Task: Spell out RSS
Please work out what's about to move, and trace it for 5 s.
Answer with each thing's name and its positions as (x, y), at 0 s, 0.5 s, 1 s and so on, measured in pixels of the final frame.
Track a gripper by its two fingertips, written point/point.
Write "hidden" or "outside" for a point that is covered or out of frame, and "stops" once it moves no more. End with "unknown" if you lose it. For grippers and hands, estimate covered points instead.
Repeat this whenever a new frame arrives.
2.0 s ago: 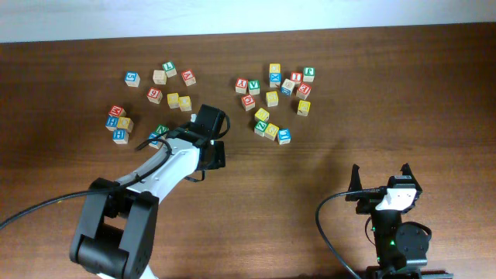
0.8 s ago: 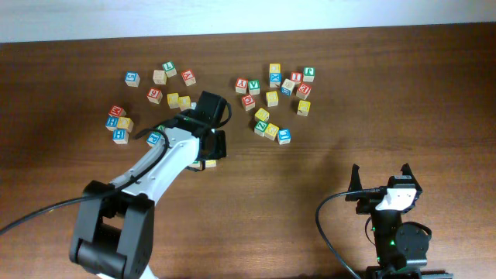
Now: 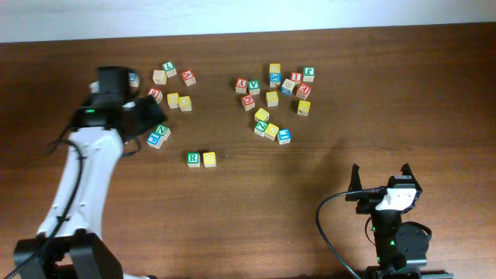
robot's left gripper: (123, 133)/(157, 113) (95, 148)/(125, 122) stops
robot's right gripper: (355, 166)/(396, 166) (352, 166)/(392, 165) (324, 193)/(332, 173) (362, 159)/(381, 134) (272, 83)/(308, 78) (263, 83)/(299, 75) (255, 91)/(288, 84) (256, 99)/(281, 93) (262, 95)/(285, 90) (261, 99)/(281, 95) (260, 97)/(280, 93)

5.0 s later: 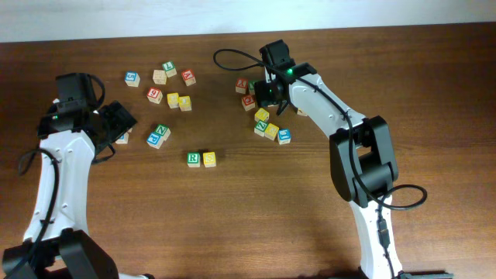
yellow S block: (272, 98) hidden hidden hidden hidden (255, 145) hidden (221, 153) (220, 153) (219, 153) (224, 159)
robot's right gripper: (260, 97)/(280, 93) (261, 100)/(279, 96) (261, 101)/(277, 98) (268, 102)/(274, 101) (282, 100)/(286, 100) (249, 144)/(255, 144) (228, 159)/(237, 158) (228, 156)/(239, 155) (207, 134)/(207, 134) (209, 141)/(209, 141) (221, 148)/(221, 148)

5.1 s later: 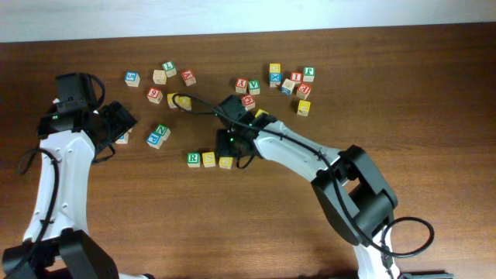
yellow S block: (226, 161) hidden hidden hidden hidden (226, 154) (223, 152) (221, 151) (221, 152) (222, 156) (221, 158)
robot's right gripper: (227, 148)/(227, 148) (239, 157)/(240, 157) (232, 174)/(232, 174) (226, 177)/(226, 177) (226, 173)/(227, 173) (232, 164)/(232, 164) (229, 149)/(230, 149) (236, 128)/(236, 128) (221, 141)/(221, 141) (224, 145)/(224, 145) (219, 147)/(219, 147)

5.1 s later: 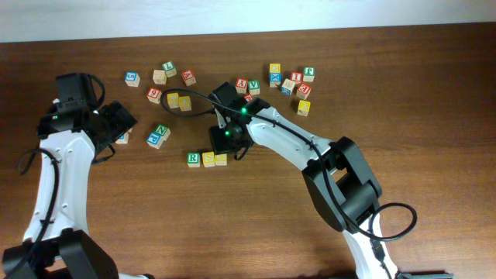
robot's left gripper: (95, 148)/(125, 121) (95, 148)/(125, 121) (95, 148)/(125, 121) (95, 148)/(125, 121) (97, 137)/(126, 111) (156, 144)/(157, 144) (174, 158)/(174, 158) (180, 162)/(180, 162) (188, 161)/(188, 161) stops
robot's right gripper: (219, 148)/(219, 148) (228, 146)/(228, 146) (270, 124)/(270, 124) (311, 114)/(312, 114) (338, 111)/(355, 112) (301, 128)/(308, 129) (269, 149)/(269, 149) (255, 153)/(255, 153) (244, 159)/(244, 159) (236, 161)/(236, 161) (233, 160)/(234, 160)

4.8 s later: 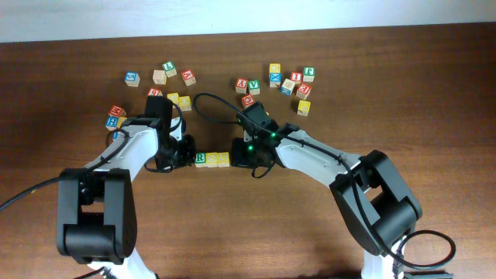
green R block: (201, 160) (201, 160) (202, 158) (209, 158) (216, 158) stops
yellow S block: (212, 160) (213, 160) (214, 159) (221, 159) (227, 159) stops
yellow S block: (224, 160) (226, 160) (226, 160) (232, 159) (239, 159) (237, 160) hidden hidden hidden hidden hidden
robot's left gripper: (191, 161)/(191, 161) (193, 161)/(193, 161) (194, 159)/(194, 159) (205, 159)/(205, 159) (207, 159)/(207, 159) (202, 162)/(202, 162) (171, 161)/(171, 161) (157, 168)/(157, 168) stops
robot's right gripper: (235, 160)/(235, 160) (233, 162)/(233, 162) (233, 162)/(233, 162) (245, 159)/(245, 159) (247, 159)/(247, 159) (249, 161)/(249, 161) (252, 167)/(252, 167) (235, 176)/(236, 176) (236, 175)/(236, 175) stops

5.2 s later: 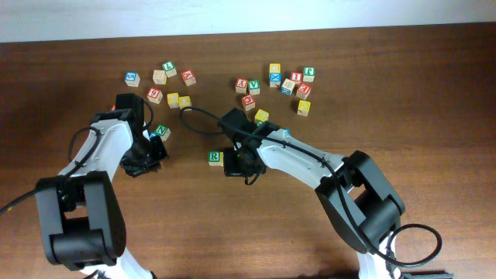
robot's left gripper: (156, 168)/(156, 168) (156, 168)/(156, 168) (156, 168)/(156, 168) (156, 168)/(156, 168) (156, 168)/(156, 168) (156, 168)/(156, 168) (156, 168)/(156, 168) (156, 168)/(156, 168) (156, 168)/(156, 168) (192, 155)/(192, 155) (199, 156)/(199, 156)
robot's right gripper: (235, 171)/(235, 171) (237, 173)/(237, 173) (224, 180)/(224, 180) (224, 175)/(224, 175) (224, 172)/(224, 172) (224, 171)/(224, 171) (224, 170)/(224, 170) (224, 169)/(224, 169) (230, 163)/(231, 163) (263, 151)/(263, 151) (253, 156)/(253, 156)

